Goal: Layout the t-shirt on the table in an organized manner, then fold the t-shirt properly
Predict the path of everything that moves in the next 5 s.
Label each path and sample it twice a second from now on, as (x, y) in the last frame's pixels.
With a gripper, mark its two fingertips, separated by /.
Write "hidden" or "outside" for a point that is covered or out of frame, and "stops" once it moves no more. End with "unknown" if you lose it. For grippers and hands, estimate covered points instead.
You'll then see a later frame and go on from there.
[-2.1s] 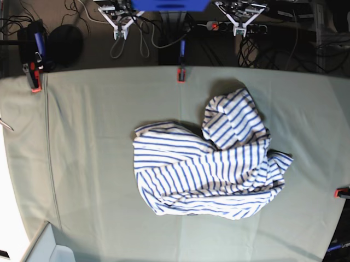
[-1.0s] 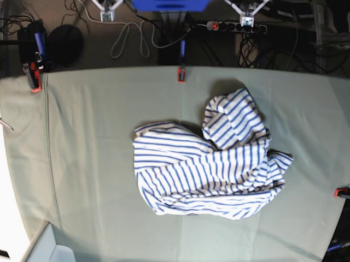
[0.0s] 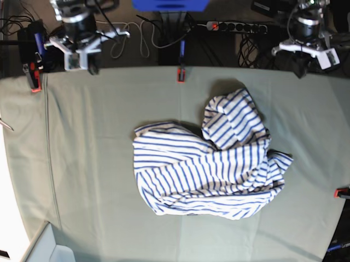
blue and white striped t-shirt: (212, 165) (212, 165) (212, 165) (210, 163) (207, 162) (152, 162) (153, 157) (152, 156) (151, 154) (166, 163) (181, 172)
robot's left gripper: (300, 74)/(299, 74) (291, 76)/(276, 82) (291, 78)/(276, 85) (291, 82)/(277, 89) (286, 85)/(272, 92) (278, 92)/(263, 99) (248, 110)/(232, 115) (243, 119)/(228, 126) (229, 121)/(228, 122) (281, 109)/(280, 109) (317, 123)/(317, 124)
robot's right gripper: (99, 70)/(98, 70) (160, 93)/(148, 100) (160, 132)/(144, 139) (145, 137)/(130, 141) (89, 164)/(87, 164) outside (9, 154)/(8, 154) (14, 138)/(13, 137) (18, 127)/(17, 126) (20, 127)/(19, 127) (38, 136)/(36, 136)

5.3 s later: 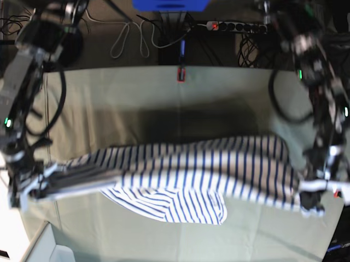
blue and white striped t-shirt: (189, 177) (180, 229) (114, 242) (149, 201) (176, 173) (175, 170) (175, 170) (175, 170) (175, 170) (175, 170) (184, 163)
robot's left gripper: (306, 203)/(305, 204) outside outside (305, 198)/(304, 198) (291, 111)/(290, 116) (297, 101)/(289, 121) (297, 127)/(294, 135) (317, 171)/(317, 171) (310, 122)/(306, 134) (300, 117)/(299, 123) (321, 85)/(320, 85)
robot's right gripper: (40, 193)/(39, 193) outside outside (42, 184)/(40, 184) (84, 117)/(83, 117) (83, 110)/(81, 110) stops

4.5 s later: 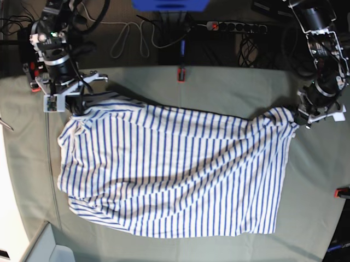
blue and white striped t-shirt: (175, 170) (184, 163) (189, 156) (182, 191) (159, 226) (137, 249) (183, 244) (189, 177) (186, 161) (187, 151) (189, 148)
robot's left gripper: (300, 117)/(299, 123) (321, 85)/(320, 85) (326, 76)/(326, 77) (334, 164)/(334, 164) outside outside (334, 253)/(333, 254) (335, 138)/(335, 138) outside (338, 82)/(338, 83) (337, 69)/(337, 69)
robot's right gripper: (81, 112)/(80, 113) (81, 113)/(80, 113) (85, 112)/(83, 112) (56, 173)/(54, 173) outside outside (27, 239)/(25, 239) (59, 129)/(57, 130) (36, 103)/(35, 103) (43, 83)/(42, 83) (48, 76)/(47, 76)

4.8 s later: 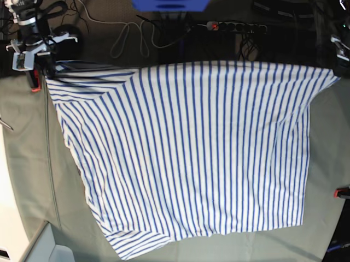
blue and white striped t-shirt: (189, 145) (189, 153) (189, 160) (193, 173) (193, 174) (192, 175) (191, 176) (191, 176) (191, 176) (191, 176) (191, 186)
robot's left gripper: (339, 72)/(339, 73) (339, 78)/(339, 79) (342, 104)/(342, 104) (337, 136)/(337, 136) (326, 145)/(326, 145) (320, 158)/(318, 167) (318, 113)/(316, 131) (308, 114)/(306, 133) (314, 125)/(314, 126) (314, 123)/(314, 124) (322, 132)/(322, 133)
robot's right gripper: (53, 75)/(52, 75) (54, 87)/(53, 87) (64, 115)/(62, 116) (66, 154)/(65, 154) (74, 173)/(73, 173) (80, 174)/(68, 174) (72, 153)/(56, 154) (72, 144)/(56, 145) (67, 143)/(51, 143) (77, 135)/(63, 136) (55, 155)/(53, 155)

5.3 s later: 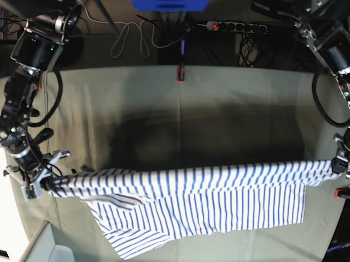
blue and white striped t-shirt: (190, 200) (190, 169) (189, 138) stops
robot's left gripper: (337, 170)/(337, 171) (324, 116)/(324, 117) (330, 83)/(330, 84) (329, 80)/(329, 82) (332, 68)/(333, 89) outside (324, 181)/(306, 193) (317, 161)/(297, 170) (307, 159)/(296, 164) (302, 162)/(301, 162) (302, 160)/(301, 160)
robot's right gripper: (53, 185)/(51, 186) (59, 133)/(57, 134) (57, 83)/(55, 84) (64, 77)/(59, 79) (51, 84)/(34, 86) (44, 116)/(27, 117) (46, 113)/(29, 114) (42, 111)/(26, 111) (42, 127)/(26, 127) (72, 181)/(57, 181) (87, 172)/(74, 170)

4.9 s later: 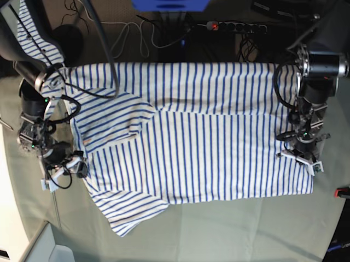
blue and white striped t-shirt: (189, 135) (189, 135) (188, 129) (186, 122) (185, 116) stops
robot's left gripper: (302, 160)/(301, 160) (302, 160)/(301, 160) (302, 161)/(301, 162) (310, 150)/(309, 151) (311, 133)/(310, 133) (335, 130)/(321, 138) (332, 149)/(320, 159) (314, 155)/(301, 163) (315, 152)/(303, 159) (310, 154)/(309, 155) (310, 155)/(308, 155)
robot's right gripper: (85, 175)/(72, 173) (93, 168)/(86, 167) (77, 162)/(75, 162) (69, 133)/(67, 133) (70, 122)/(68, 122) (64, 130)/(49, 135) (57, 142)/(42, 145) (58, 142)/(43, 145) (69, 168)/(55, 170) (86, 168)/(74, 169) (102, 160)/(93, 162)

